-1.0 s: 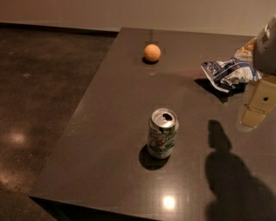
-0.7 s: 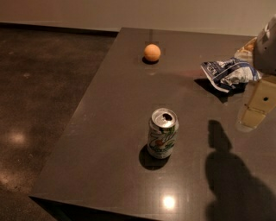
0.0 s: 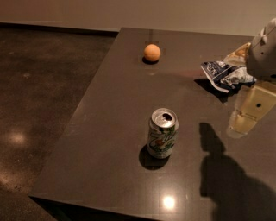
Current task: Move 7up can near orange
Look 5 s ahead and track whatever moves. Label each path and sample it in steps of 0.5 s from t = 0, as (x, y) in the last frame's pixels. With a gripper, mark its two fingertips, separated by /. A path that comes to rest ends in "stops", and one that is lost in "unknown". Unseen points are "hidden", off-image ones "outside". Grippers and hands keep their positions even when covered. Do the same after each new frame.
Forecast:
7up can: (163, 133) (163, 133) (163, 133) (163, 133) (162, 130) (161, 128) (157, 110) (157, 106) (160, 97) (160, 80) (159, 66)
robot gripper: (234, 134)/(225, 60) (207, 145)/(198, 71) (185, 154)/(177, 80) (170, 156)/(163, 87) (163, 147)/(158, 94) (155, 138)/(153, 101) (148, 117)/(147, 85) (148, 113)/(148, 83) (150, 102)/(151, 75) (151, 82)/(153, 61) (150, 66)/(152, 49)

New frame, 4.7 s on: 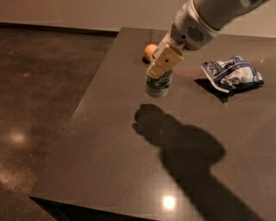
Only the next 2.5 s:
7up can: (160, 75) (158, 62) (157, 56) (158, 55) (160, 56) (161, 57)
robot gripper: (151, 76)/(153, 56) (149, 62)/(152, 45) (148, 55)/(151, 40) (149, 53)/(152, 39) (152, 54)/(155, 40) (152, 55)/(156, 41)

